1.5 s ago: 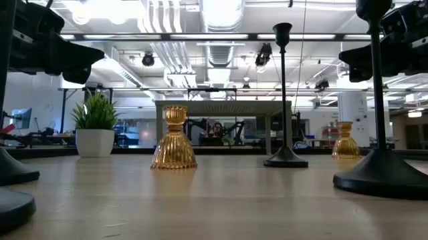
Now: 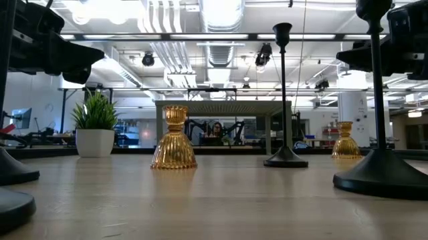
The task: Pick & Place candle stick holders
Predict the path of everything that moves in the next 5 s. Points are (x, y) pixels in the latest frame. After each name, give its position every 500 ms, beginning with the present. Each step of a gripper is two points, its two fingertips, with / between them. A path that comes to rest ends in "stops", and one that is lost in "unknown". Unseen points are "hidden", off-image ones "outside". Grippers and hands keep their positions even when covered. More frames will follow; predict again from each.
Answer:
tall black candlestick holder: (285, 95) (285, 95) (285, 95) (285, 95) (285, 95) (284, 94) (281, 79) (265, 40) (253, 54) (250, 65) (253, 72)
robot's left gripper: (99, 50)/(98, 49) (100, 50)/(98, 49) (100, 31)/(99, 29) (100, 26)/(99, 24) stops
robot's right gripper: (338, 55)/(338, 55) (340, 18)/(340, 18) (334, 42)/(334, 42) (316, 65)/(312, 68) (292, 69)/(287, 74) (279, 70)/(275, 74) (263, 53)/(263, 53) outside (241, 38)/(241, 38) (240, 56)/(240, 56) (244, 67)/(244, 67)

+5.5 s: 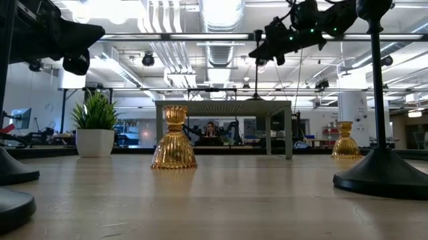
tall black candlestick holder: (257, 67) (257, 72) (256, 71) (257, 73) (256, 72) (255, 71) (255, 71) (254, 72) (252, 73) stops
robot's right gripper: (249, 56)/(249, 56) (249, 63)/(249, 63) (248, 60)/(248, 60) (248, 63)/(248, 63) (248, 63)/(248, 63) (247, 62)/(247, 62) (247, 61)/(247, 61) (241, 66)/(241, 66) (242, 67)/(242, 67) (245, 74)/(247, 77) (258, 68)/(261, 72)

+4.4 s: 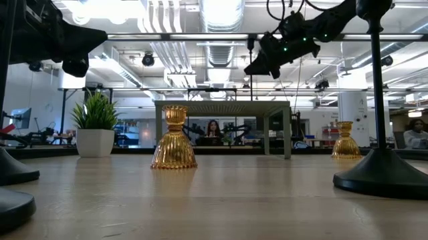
short black candlestick holder: (380, 97) (380, 97) (380, 97) (380, 97) (380, 97) (380, 97) (380, 97) (380, 95) (383, 95) (374, 79) (267, 42)
robot's right gripper: (245, 73)/(246, 75) (255, 71)/(258, 75) (276, 51)/(278, 55) (301, 41)/(298, 47) (333, 26)/(324, 34) (380, 35)/(368, 43) (389, 55)/(375, 63) (386, 62)/(370, 70) (393, 47)/(371, 58) (363, 50)/(362, 50) (244, 23)/(245, 24)

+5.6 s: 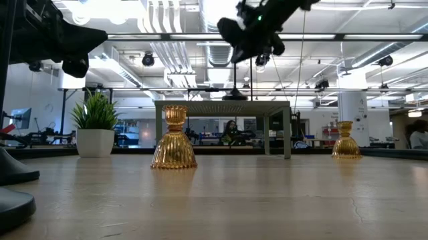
short black candlestick holder: (235, 65) (230, 74) (232, 76) (233, 77) (232, 79) stops
robot's right gripper: (233, 62)/(233, 62) (227, 71)/(227, 71) (231, 71)/(231, 71) (231, 73)/(231, 73) (231, 75)/(231, 75) (230, 77)/(230, 77) (231, 78)/(231, 78) (232, 78)/(232, 78) (230, 80)/(233, 80) (232, 84)/(240, 84) (257, 74)/(263, 74)

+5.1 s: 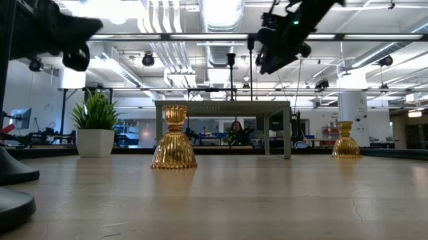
tall black candlestick holder: (5, 87) (5, 87) (5, 87) (5, 87) (5, 87) (5, 87) (6, 86) (6, 86) (61, 71) (116, 55) (171, 40)
robot's left gripper: (99, 16)/(97, 13) outside outside outside outside outside outside outside outside outside (171, 15)/(172, 14)
robot's right gripper: (263, 74)/(269, 74) (296, 72)/(299, 74) (301, 74)/(304, 75) (295, 71)/(297, 73) (294, 70)/(296, 71) (302, 61)/(304, 62) (310, 66)/(312, 67) (311, 68)/(312, 69) (311, 68)/(312, 69) (307, 62)/(308, 63) (306, 61)/(307, 61)

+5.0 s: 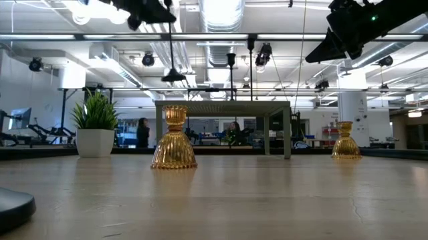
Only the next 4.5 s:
tall black candlestick holder: (171, 40) (178, 51) (184, 62) (188, 69) (187, 72) (188, 74) stops
robot's left gripper: (171, 15)/(172, 14) (191, 35)/(192, 35) (192, 48)/(193, 48) (187, 52)/(188, 51) (186, 53)/(187, 53) (187, 57)/(188, 56) (189, 61)/(190, 60) (185, 62)/(188, 59) (160, 40)/(162, 34) outside

